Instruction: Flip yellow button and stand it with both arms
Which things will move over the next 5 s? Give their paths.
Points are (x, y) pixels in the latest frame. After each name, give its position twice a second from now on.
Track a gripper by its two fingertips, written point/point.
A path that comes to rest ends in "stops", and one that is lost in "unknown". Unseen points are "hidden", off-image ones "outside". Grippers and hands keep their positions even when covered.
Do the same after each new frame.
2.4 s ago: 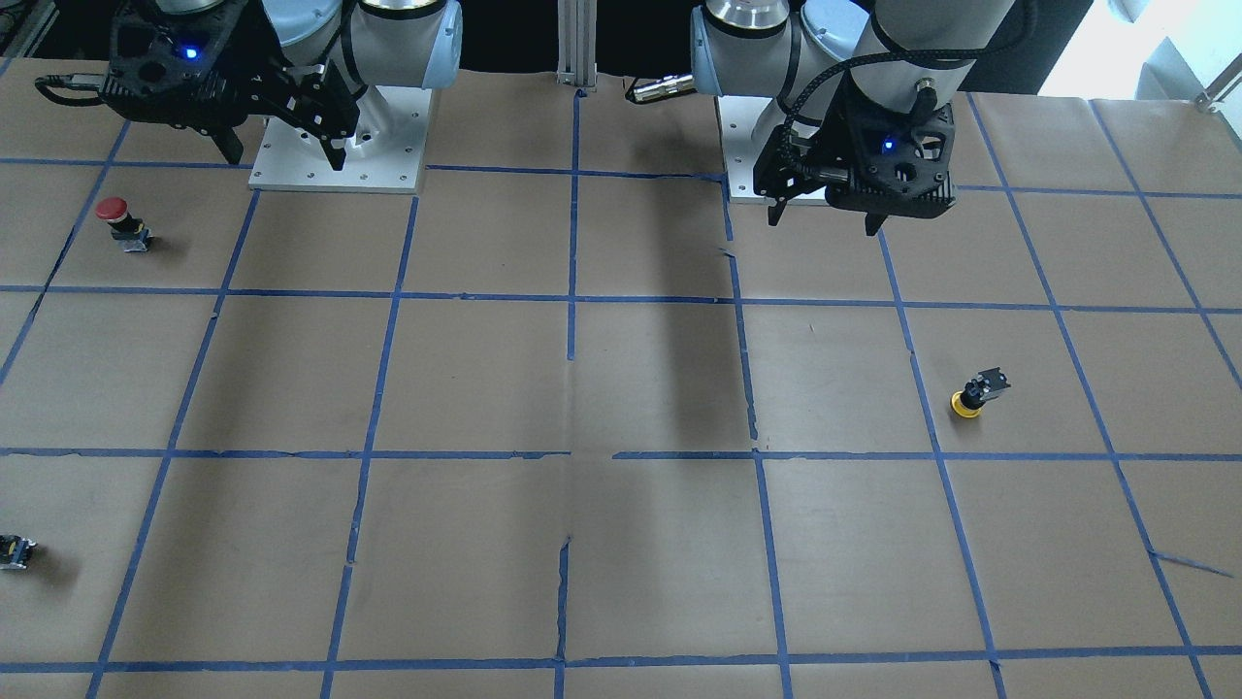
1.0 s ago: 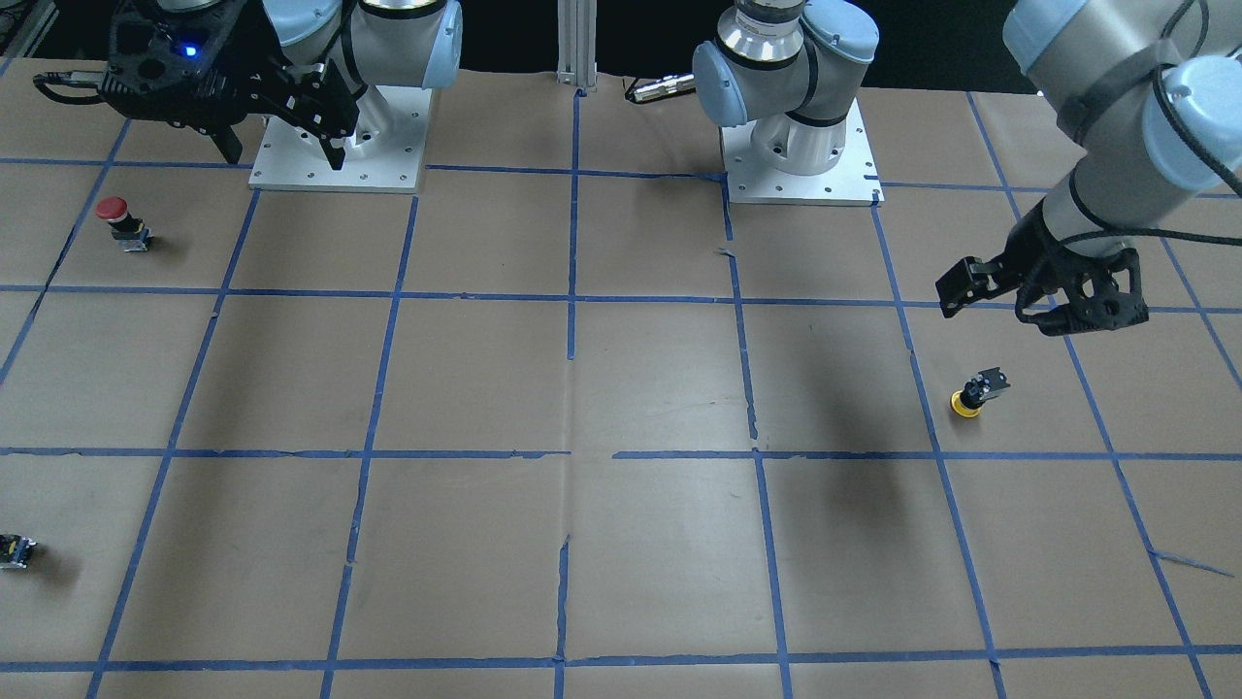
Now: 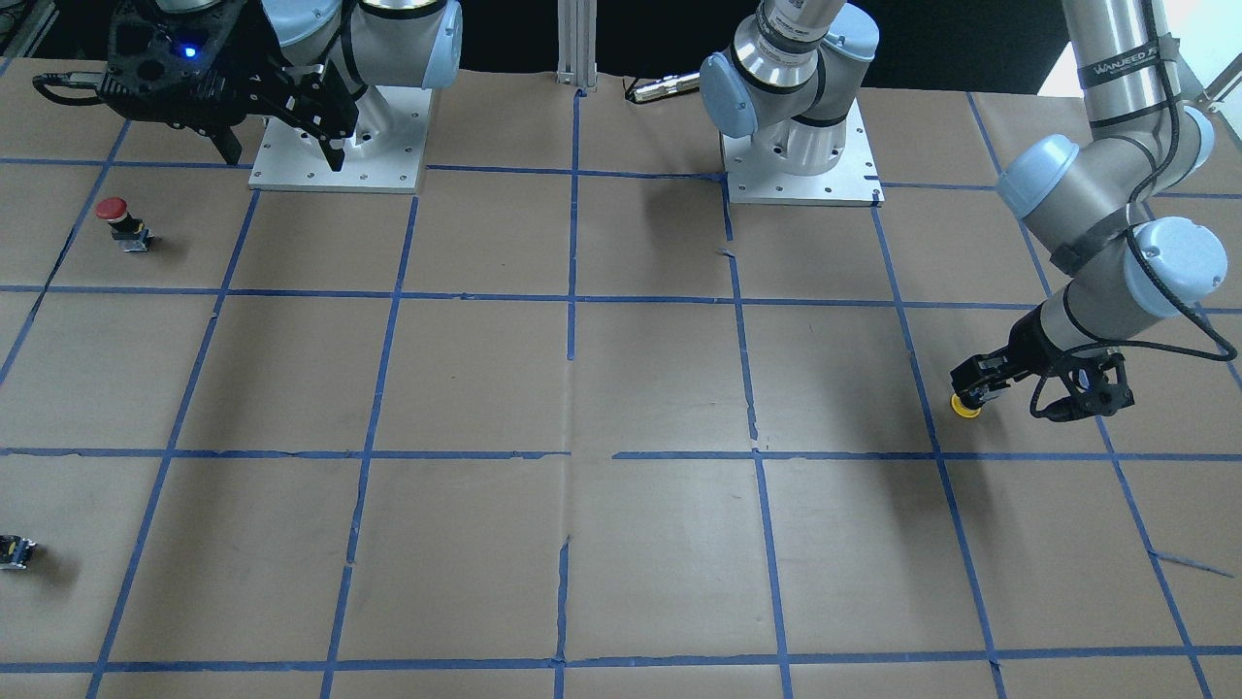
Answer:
yellow push button: (980, 392) (977, 389) (915, 406) (766, 400) (667, 363) (635, 291) (585, 237) (535, 184) (511, 161) stops
robot's left gripper: (1009, 376)/(956, 390) (989, 378)/(961, 385) (932, 392)/(908, 394) (769, 407)/(750, 397) (668, 364)/(665, 343) (643, 293)/(656, 262) (610, 239)/(628, 203) (543, 190)/(560, 152) (517, 169)/(533, 130) stops
robot's right gripper: (334, 163)/(241, 157) (334, 163)/(241, 157) (334, 163)/(241, 157) (338, 167)/(245, 160) (346, 177)/(264, 157) (403, 177)/(350, 149) (416, 167)/(397, 133) (489, 158)/(468, 130) (495, 185)/(475, 150) (464, 196)/(448, 158) (466, 189)/(452, 155)

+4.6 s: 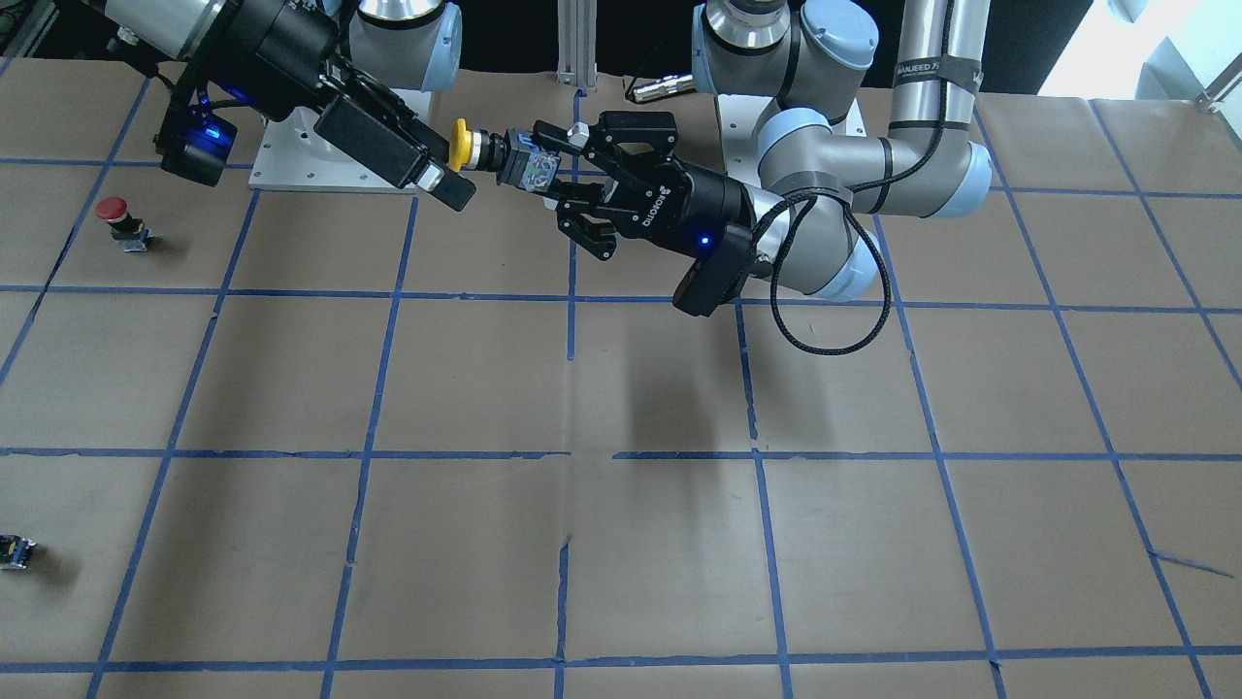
yellow push button: (505, 155) (507, 156) (501, 161) (470, 176) (438, 191) (387, 211) (282, 245) (177, 278) (114, 299) (62, 317) (59, 317)
robot's left gripper: (514, 167)/(530, 128) (514, 166)/(530, 127) (515, 167)/(530, 128) (515, 172)/(534, 126) (524, 192)/(562, 108) (547, 282)/(532, 210) (615, 322)/(551, 290) (778, 250)/(695, 250) (847, 245)/(760, 255) stops
robot's right gripper: (463, 195)/(447, 157) (468, 189)/(455, 157) (481, 180)/(474, 162) (482, 178)/(475, 162) (460, 188)/(456, 171) (342, 237)/(342, 222) (278, 266)/(261, 253) (191, 280)/(157, 280) (118, 308)/(79, 317) (83, 302)/(47, 318) (88, 306)/(58, 328)

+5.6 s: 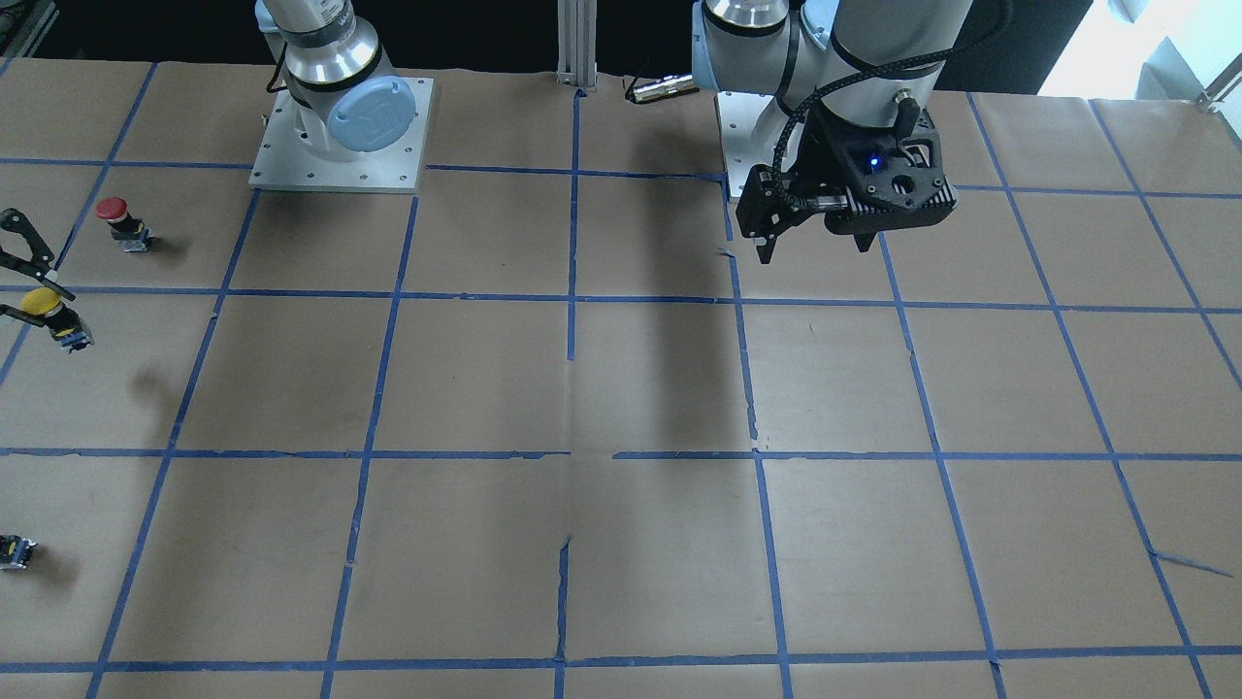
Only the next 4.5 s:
yellow push button: (56, 318) (60, 335) (64, 352) (78, 355) (91, 357) stops
robot's right gripper: (77, 296)/(52, 321) (73, 320)/(51, 346) (80, 330)/(60, 355) (82, 330)/(62, 356) (86, 320)/(51, 364) (70, 305)/(16, 362) (72, 255)/outside (213, 219)/(126, 220) (340, 204)/(257, 182) (341, 207)/(260, 182)

